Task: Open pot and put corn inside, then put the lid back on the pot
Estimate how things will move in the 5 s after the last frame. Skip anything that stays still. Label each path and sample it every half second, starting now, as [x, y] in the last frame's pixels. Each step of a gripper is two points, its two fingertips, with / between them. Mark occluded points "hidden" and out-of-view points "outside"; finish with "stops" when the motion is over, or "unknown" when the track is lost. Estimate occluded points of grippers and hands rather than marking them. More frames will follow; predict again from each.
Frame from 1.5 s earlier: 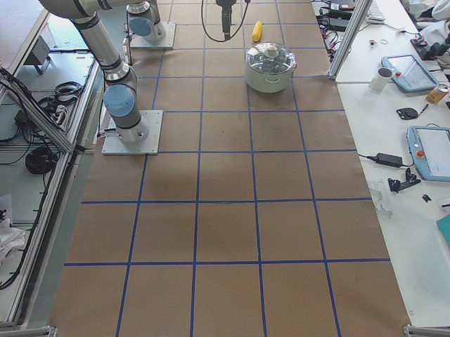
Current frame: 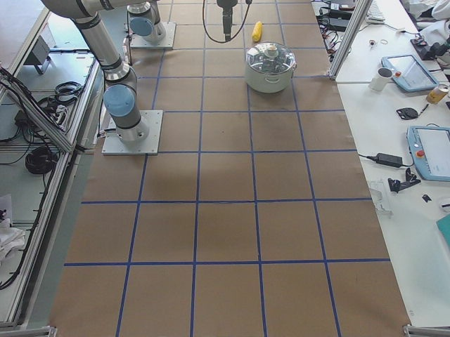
glass pot lid: [271, 58] [271, 58] [271, 58] [271, 58] [271, 58] [271, 58] [263, 54] [254, 51] [246, 47] stops
robot's left gripper: outside outside outside outside/[247, 0] [235, 4]/[250, 7] [240, 9]/[255, 12] [246, 15]/[260, 17] [250, 21]/[264, 23] [250, 27]/[264, 29] [253, 33]/[267, 34] [252, 33]/[265, 36]
robot's right gripper: [230, 31]/[229, 42] [254, 28]/[254, 39] [274, 39]/[275, 50] [274, 46]/[276, 57] [274, 48]/[275, 58] [274, 52]/[275, 58] [274, 43]/[275, 49] [263, 33]/[264, 40] [251, 37]/[251, 44] stops

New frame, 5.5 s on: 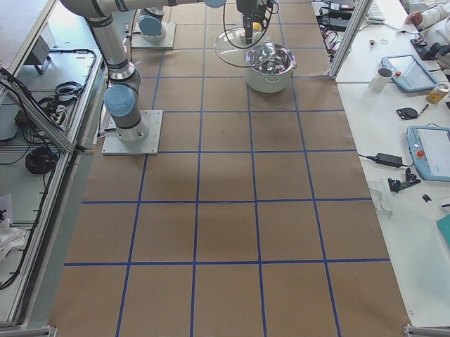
yellow corn cob: [257, 27] [255, 23] [254, 20] [259, 24] [266, 29] [272, 35] [273, 42] [272, 49] [272, 55] [272, 58] [271, 62]
robot's left gripper: [247, 36]/[260, 38] [249, 38]/[256, 39] [248, 31]/[254, 32] [254, 31]/[259, 31] [263, 28]/[268, 28] [267, 38]/[273, 37] [266, 48]/[272, 47] [268, 54]/[274, 53] [268, 58]/[273, 57] [267, 60]/[273, 59] [270, 60]/[277, 59]

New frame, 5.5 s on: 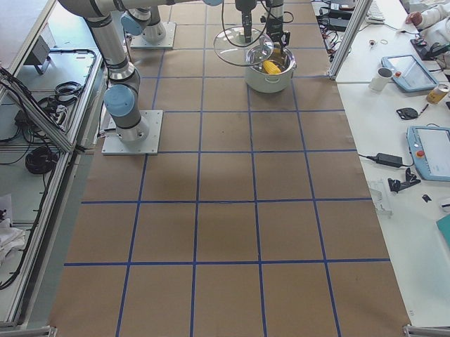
glass pot lid: [243, 46] [244, 47] [246, 47] [257, 47] [269, 48] [272, 51] [271, 54] [271, 55] stops
robot's left gripper: [268, 59]/[281, 57] [269, 55]/[282, 53] [271, 37]/[285, 36] [272, 1]/[284, 1] outside outside outside outside outside outside outside
robot's right gripper: [248, 36]/[249, 43] [248, 36]/[249, 43] [250, 37]/[250, 44] [262, 39]/[263, 46] [275, 38]/[275, 45] [276, 44]/[276, 50] [275, 47]/[275, 52] [274, 49]/[274, 54] stops

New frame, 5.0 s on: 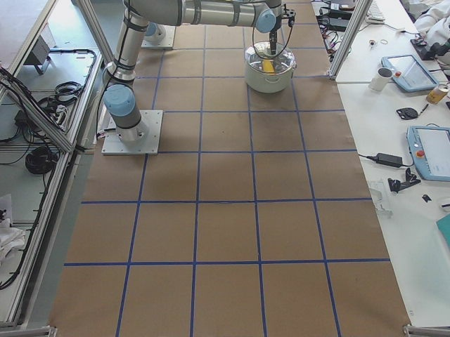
robot's right gripper: [274, 51]/[274, 56] [275, 50]/[276, 56] [276, 51]/[276, 57] [275, 52]/[276, 57] [275, 52]/[275, 58] [274, 51]/[275, 57] [274, 52]/[274, 57] [274, 49]/[275, 58] [267, 35]/[267, 46] [237, 34]/[235, 46] [231, 33]/[229, 45]

